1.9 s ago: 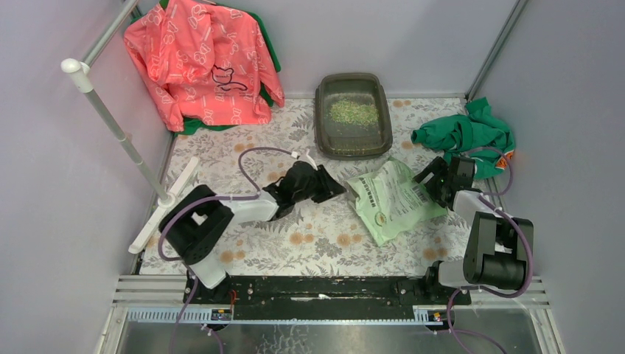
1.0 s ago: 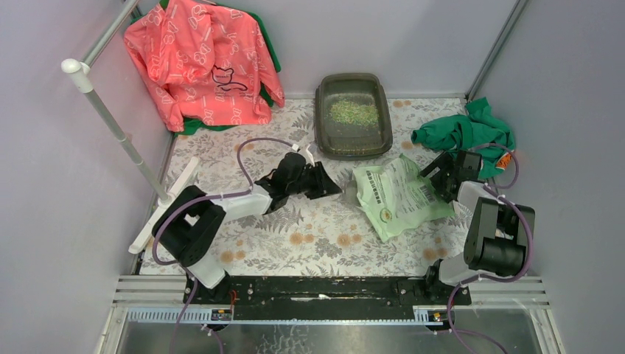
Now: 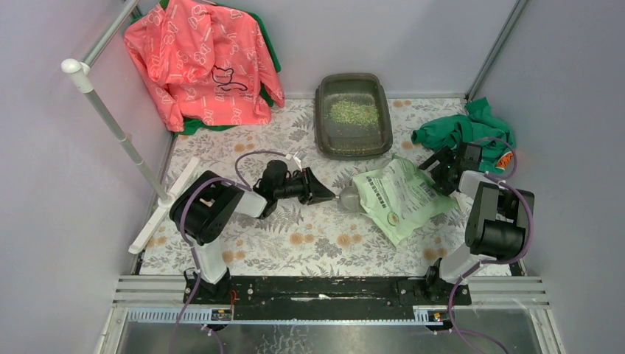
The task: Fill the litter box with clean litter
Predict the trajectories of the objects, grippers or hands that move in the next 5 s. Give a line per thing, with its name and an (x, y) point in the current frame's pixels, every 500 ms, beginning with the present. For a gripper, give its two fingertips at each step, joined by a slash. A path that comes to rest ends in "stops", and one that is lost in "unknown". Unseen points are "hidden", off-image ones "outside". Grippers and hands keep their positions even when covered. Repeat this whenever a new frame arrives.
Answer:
clear plastic scoop: (353, 199) hidden hidden hidden hidden hidden (344, 202) (335, 204) (332, 205) (347, 190) hidden
robot's left gripper: (333, 195)/(334, 193) (344, 192)/(346, 191) (357, 188)/(359, 186) (366, 189)/(369, 187) (370, 190)/(372, 188) (346, 198)/(347, 195) (324, 203)/(324, 200) (314, 206)/(315, 204) (311, 207)/(313, 205) (328, 191)/(330, 189) (363, 186)/(367, 185)

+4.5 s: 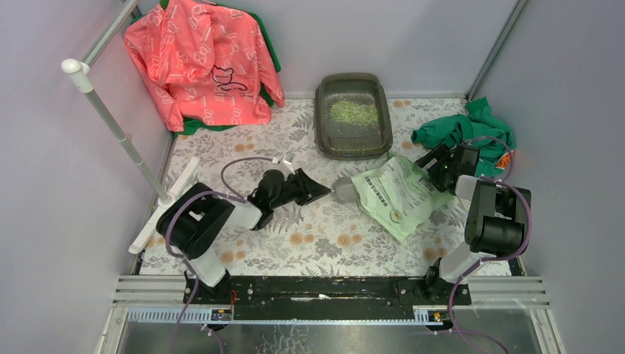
clear plastic scoop: (347, 190) hidden hidden hidden hidden (350, 203) (336, 208) (324, 209) (329, 176) (340, 137) (344, 113)
robot's left gripper: (327, 191)/(329, 189) (363, 186)/(367, 185) (377, 188)/(380, 186) (377, 191)/(379, 189) (363, 200)/(364, 198) (331, 205)/(333, 203) (315, 210)/(316, 208) (303, 214)/(304, 211) (306, 191)/(306, 189) (318, 133)/(319, 131) (321, 114)/(324, 112)

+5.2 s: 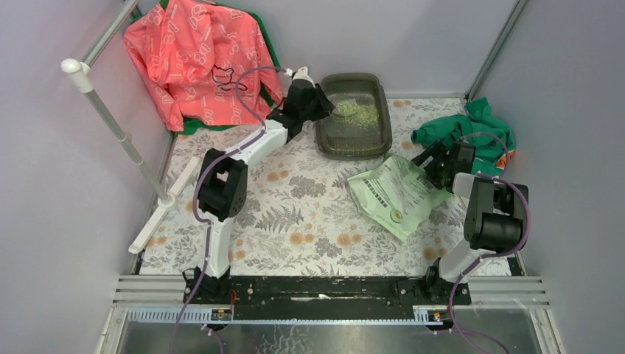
clear plastic scoop: (342, 108) hidden hidden hidden hidden hidden (336, 200) (357, 195) hidden hidden hidden
robot's left gripper: (324, 106)/(328, 105) (322, 110)/(327, 111) (328, 115)/(333, 117) (306, 134)/(312, 135) (295, 202)/(299, 201) (309, 201)/(311, 199) (313, 197)/(315, 195) (337, 191)/(340, 190) (354, 190)/(358, 189) (366, 190)/(369, 189) (367, 197)/(369, 195)

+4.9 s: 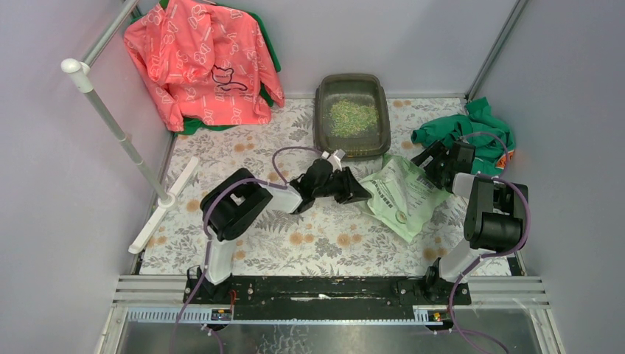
robot's left gripper: (367, 195)/(370, 194) (366, 199)/(368, 197) (359, 198)/(361, 196) (360, 196)/(363, 195) (361, 196)/(364, 194) (366, 195)/(369, 194) (375, 197)/(377, 195) (366, 196)/(369, 195) (381, 194)/(383, 192) (385, 194)/(387, 192) (378, 200)/(379, 199)
robot's right gripper: (412, 160)/(426, 175) (412, 161)/(426, 176) (421, 173)/(436, 187) (423, 179)/(436, 193) (437, 186)/(449, 200) (431, 188)/(443, 202) (428, 182)/(444, 201) (428, 180)/(444, 200) (432, 183)/(441, 195) stops

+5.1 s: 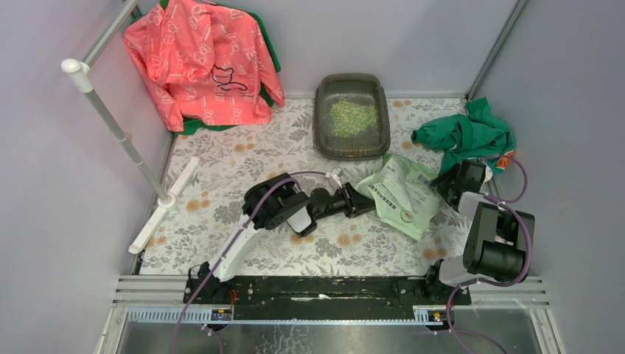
clear plastic scoop: hidden hidden (351, 210) (352, 209) (355, 206) (360, 198) (366, 193) (353, 189) (346, 186) stops
robot's left gripper: (374, 202)/(375, 200) (346, 208)/(348, 206) (329, 213)/(330, 210) (327, 214)/(328, 211) (333, 204)/(336, 204) (347, 192)/(350, 191) (346, 190)/(350, 188) (331, 186)/(334, 184) (324, 185)/(327, 183) (322, 184)/(326, 181) (326, 187)/(330, 184)
robot's right gripper: (432, 181)/(441, 192) (431, 180)/(440, 191) (430, 179)/(440, 191) (430, 179)/(440, 191) (427, 176)/(440, 191) (437, 149)/(452, 166) (426, 165)/(440, 181) (422, 173)/(435, 185) (405, 188)/(416, 196) (427, 152)/(440, 163) (419, 164)/(432, 174)

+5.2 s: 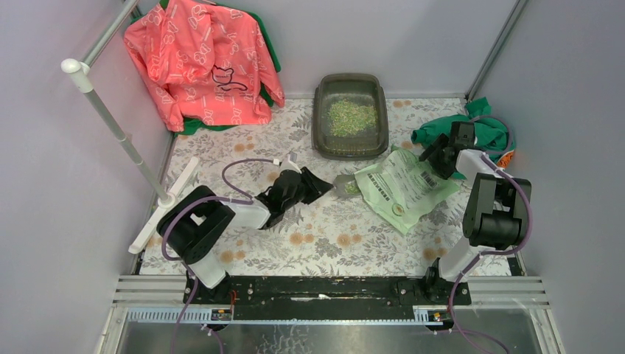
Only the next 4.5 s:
clear plastic scoop: (348, 186) (355, 189) (364, 193) (363, 195) (361, 196) (356, 197) (358, 198) (364, 193) (369, 186) (371, 182)
light green litter bag: (404, 189) (405, 189) (406, 189) (401, 193) (395, 199) (397, 199) (397, 199) (399, 198) (404, 196) (406, 195)
robot's left gripper: (328, 188)/(331, 185) (336, 190)/(339, 188) (343, 194)/(346, 192) (344, 194)/(347, 191) (341, 194)/(344, 192) (331, 197)/(334, 195) (335, 199)/(338, 197) (348, 191)/(351, 189) (353, 192)/(356, 190) (363, 186)/(366, 184)
robot's right gripper: (420, 160)/(433, 172) (421, 150)/(434, 162) (418, 152)/(432, 163) (414, 164)/(427, 176) (412, 176)/(426, 189) (417, 161)/(432, 175) (413, 160)/(427, 173) (413, 158)/(426, 172) stops

